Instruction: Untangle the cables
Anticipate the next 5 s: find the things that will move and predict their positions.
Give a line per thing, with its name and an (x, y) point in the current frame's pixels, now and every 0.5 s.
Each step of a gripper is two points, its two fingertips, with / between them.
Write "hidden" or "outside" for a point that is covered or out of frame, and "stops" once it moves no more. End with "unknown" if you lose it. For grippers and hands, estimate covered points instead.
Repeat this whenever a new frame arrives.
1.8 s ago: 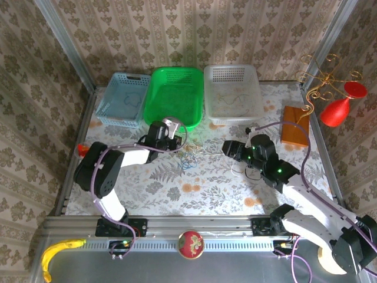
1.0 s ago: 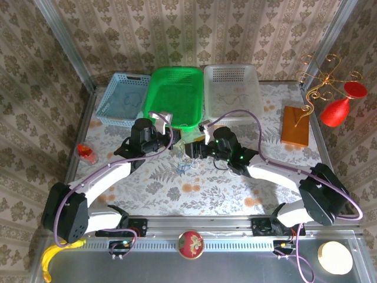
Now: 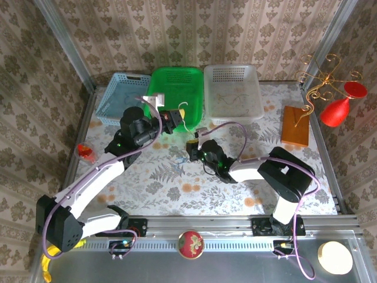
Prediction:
white cable: (190, 130) (184, 112) (163, 82) (164, 78) (170, 95) (172, 105) stops
blue cable: (182, 164) (198, 162) stops
yellow cable: (193, 150) (212, 157) (214, 157) stops
white cable: (211, 164) (218, 169) stops
robot's left gripper: (183, 111)/(183, 111) (172, 87)/(172, 87) (157, 56)/(158, 56) (149, 38)/(149, 38) (163, 57)/(163, 57) (153, 74)/(169, 74) (158, 94)/(173, 95) (183, 139)/(193, 143) (194, 147)/(201, 150) (196, 149)/(201, 151) (199, 148)/(200, 149)
robot's right gripper: (188, 142)/(190, 142) (204, 156)/(206, 156) (205, 158)/(212, 158) (201, 154)/(212, 153) (203, 147)/(214, 146) (203, 145)/(214, 143) (206, 144)/(217, 143) (215, 143)/(226, 145) (217, 147)/(228, 149) stops

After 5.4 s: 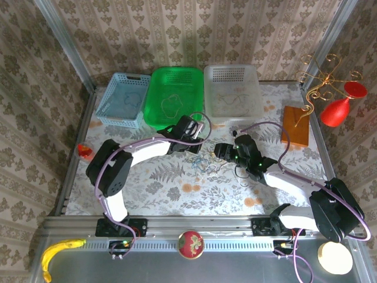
blue cable: (198, 162) (198, 162) (198, 162) (198, 160) (196, 152) (195, 148) (195, 144) (195, 142) (195, 138) (194, 134) (194, 131)
robot's left gripper: (200, 145)/(200, 145) (195, 146)/(202, 149) (196, 151)/(200, 152) (198, 151)/(198, 151) (199, 134)/(199, 134) (198, 130)/(198, 130) (197, 125)/(197, 125) (196, 123)/(196, 123) (193, 120)/(193, 120) (192, 111)/(192, 111) (191, 110)/(192, 110)
robot's right gripper: (217, 147)/(228, 149) (217, 147)/(227, 149) (216, 146)/(227, 148) (216, 146)/(227, 148) (208, 147)/(218, 146) (196, 145)/(206, 143) (198, 148)/(207, 146) (197, 149)/(206, 147) (205, 140)/(214, 139) (203, 145)/(212, 145) (197, 140)/(205, 140)

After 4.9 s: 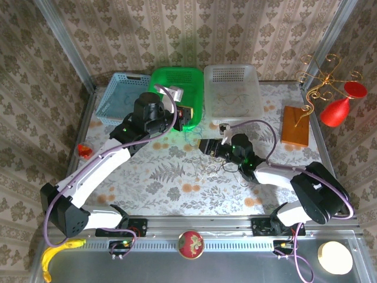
blue cable: (194, 131) (194, 130) (183, 108) (161, 101) (139, 94) (131, 93) (130, 95) (125, 94) (123, 95) (122, 100) (124, 105)
robot's left gripper: (192, 110)/(192, 110) (190, 107)/(190, 108) (160, 78)/(160, 78) (148, 67)/(148, 67) (115, 52)/(115, 52) (99, 45)/(99, 45) (98, 46)/(98, 46) (103, 47)/(103, 47) (102, 57)/(102, 57) (102, 68)/(107, 67) (101, 79)/(120, 76)
robot's right gripper: (198, 141)/(206, 141) (200, 140)/(200, 140) (219, 146)/(219, 146) (214, 140)/(221, 142) (215, 136)/(225, 138) (213, 135)/(223, 137) (216, 139)/(226, 141) (218, 143)/(229, 144) (221, 142)/(232, 144) (221, 144)/(233, 146) (223, 140)/(240, 144)

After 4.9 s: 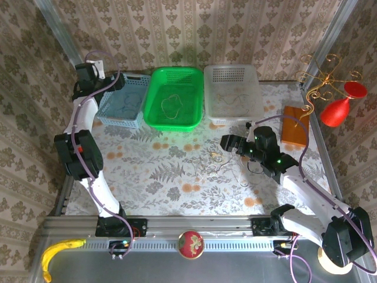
yellow cable: (216, 157) (216, 157) (216, 157) (216, 157) (216, 157) (216, 157) (216, 155) (210, 148) (200, 144) (191, 140) (189, 138)
robot's left gripper: (101, 80)/(120, 77) (103, 73)/(124, 71) (112, 80)/(130, 76) (129, 94)/(148, 93) (151, 120)/(169, 120) (151, 125)/(169, 123) (151, 125)/(169, 123) (156, 124)/(172, 124) (169, 124)/(178, 124) (183, 125)/(191, 127) (185, 127)/(190, 127)
robot's right gripper: (223, 139)/(239, 143) (224, 147)/(238, 149) (213, 165)/(224, 166) (216, 153)/(228, 154) (215, 155)/(225, 154) (216, 157)/(226, 157) (219, 156)/(219, 156) (210, 143)/(211, 142) (200, 141)/(200, 141) (194, 143)/(194, 143) (192, 140)/(192, 140)

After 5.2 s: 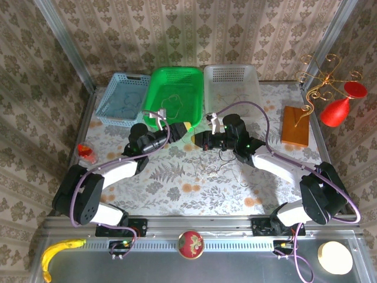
yellow cable: (188, 137) (188, 136) (187, 136) (186, 133) (184, 126) (182, 113) (183, 111) stops
robot's left gripper: (185, 125)/(190, 124) (186, 123)/(189, 122) (186, 121)/(186, 121) (184, 118)/(184, 118) (182, 114)/(182, 114) (178, 98)/(178, 98) (181, 99)/(181, 99) (183, 100)/(183, 100) (185, 101)/(185, 101) (185, 98)/(185, 98) (184, 98)/(184, 98)
robot's right gripper: (192, 139)/(192, 139) (191, 139)/(192, 139) (192, 140)/(192, 140) (191, 144)/(196, 143) (204, 138)/(210, 139) (200, 127)/(204, 130) (192, 125)/(198, 128) (191, 110)/(198, 113) (189, 116)/(195, 118) (193, 122)/(198, 125) (198, 126)/(204, 128)

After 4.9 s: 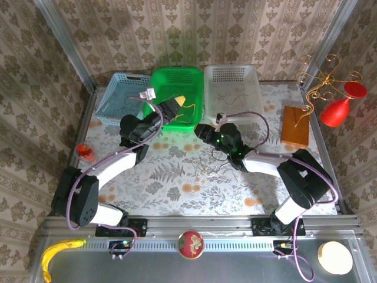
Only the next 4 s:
yellow cable: (186, 112) (185, 112) (185, 112) (185, 112) (186, 113) (187, 113) (189, 116) (193, 115) (220, 100)
robot's left gripper: (184, 98)/(184, 98) (183, 98)/(184, 98) (184, 98)/(184, 98) (184, 98)/(184, 98) (184, 98)/(184, 98) (183, 98)/(183, 97) (181, 98)/(181, 98) (180, 105)/(181, 105) (171, 105)/(177, 105)
robot's right gripper: (196, 126)/(201, 129) (198, 121)/(206, 122) (188, 112)/(198, 113) (190, 114)/(200, 115) (189, 117)/(198, 119) (189, 119)/(195, 120) (197, 125)/(197, 125) (208, 122)/(209, 123) (223, 94)/(224, 94)

